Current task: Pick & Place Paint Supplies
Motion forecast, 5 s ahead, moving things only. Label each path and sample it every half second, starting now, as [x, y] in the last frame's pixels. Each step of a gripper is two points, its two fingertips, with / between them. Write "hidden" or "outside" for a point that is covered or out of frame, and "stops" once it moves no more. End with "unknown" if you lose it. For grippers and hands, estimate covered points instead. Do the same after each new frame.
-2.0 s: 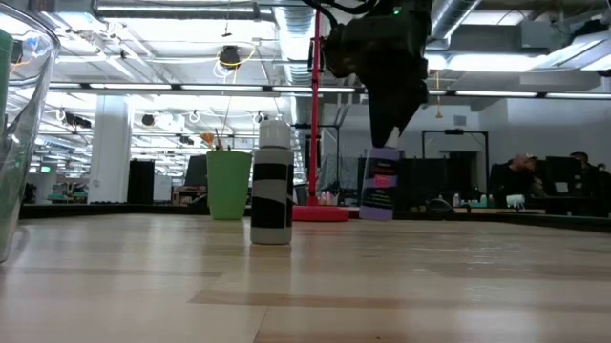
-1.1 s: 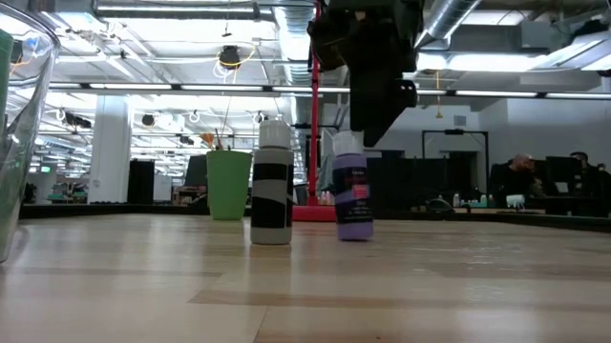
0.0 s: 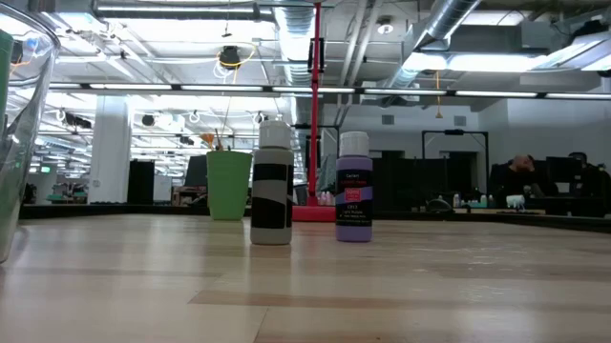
yellow paint bottle: hidden hidden hidden [410, 156] [398, 163] [378, 174] [362, 180] [352, 180] stops
robot's right gripper: outside outside outside [519, 122]/[523, 134] [360, 114]/[366, 123] [367, 133]/[371, 142] [334, 126]/[343, 141] [331, 49]/[348, 85] outside outside outside

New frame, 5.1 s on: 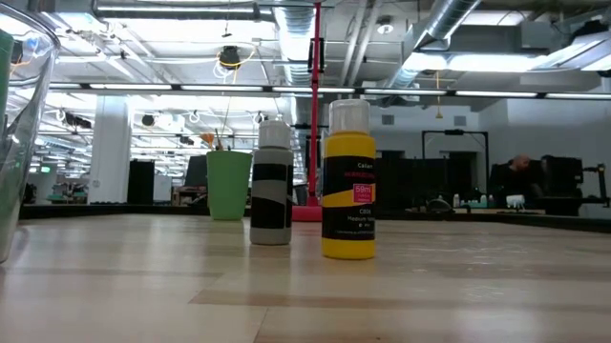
white paint bottle: hidden hidden [579, 162] [435, 171] [416, 186] [407, 185] stops
robot's right gripper: outside outside outside [438, 137]/[446, 144] [429, 152]/[435, 157] [420, 117]/[435, 137] outside outside outside outside [595, 157]/[595, 157]

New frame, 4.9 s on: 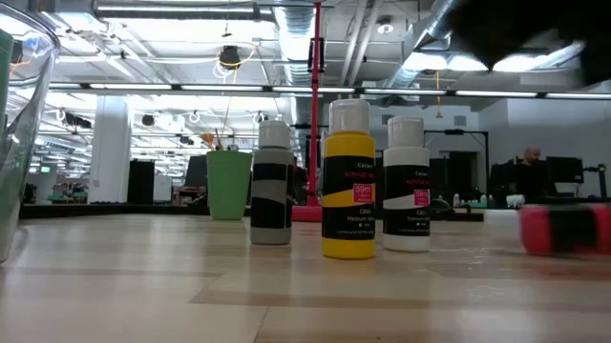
purple paint bottle: hidden hidden hidden hidden hidden hidden [395, 219] [410, 224] stops
red paint bottle: [568, 230] [536, 225] [519, 221] [509, 219] [469, 209] [362, 183] [303, 171] [297, 165] [300, 175] [301, 187] [299, 190]
robot's right gripper: outside [501, 144]/[501, 145] [473, 183]/[476, 177] [505, 225]/[509, 220] [455, 228]/[459, 227] [319, 155]/[327, 158] [276, 171]/[287, 175] [273, 149]/[283, 154] [282, 168]/[290, 172] [277, 177]/[286, 181] [275, 157]/[290, 167]

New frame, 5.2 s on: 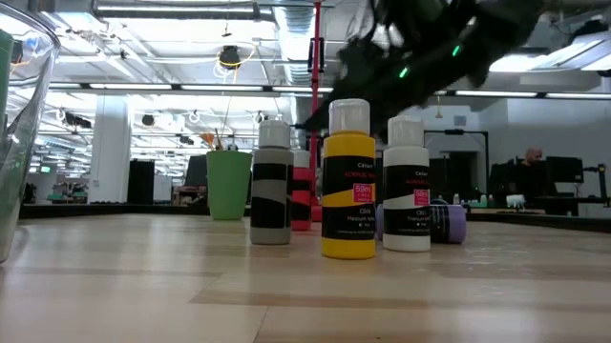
robot's left gripper: outside outside outside [305, 30]/[302, 10] [317, 99]/[313, 85] [314, 149]/[309, 141] [310, 152]/[306, 146] [301, 161]/[297, 156] [310, 158]/[306, 154] [308, 163]/[304, 160] [309, 161]/[307, 159]
robot's right gripper: [300, 132]/[314, 146] [425, 137]/[428, 163] [401, 23]/[404, 60] outside [465, 23]/[464, 23] [463, 54]/[463, 54] [467, 72]/[467, 72] [468, 93]/[468, 93] stops

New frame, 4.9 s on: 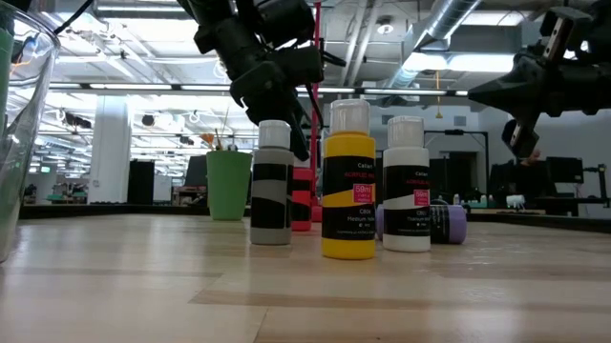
red paint bottle: [298, 191] hidden hidden hidden [14, 5] [5, 17] [0, 24] hidden hidden [157, 150] [153, 169]
robot's left gripper: [309, 161]/[307, 159] [291, 36]/[288, 26] outside outside outside outside outside outside outside [170, 122]/[155, 115] [176, 122]/[145, 112]

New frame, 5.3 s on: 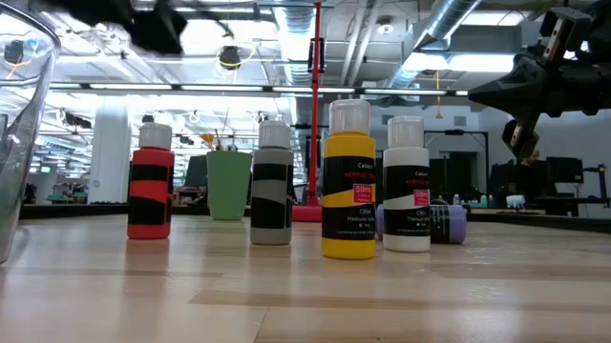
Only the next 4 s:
robot's left gripper: [178, 54]/[129, 25] outside outside outside outside outside outside outside outside

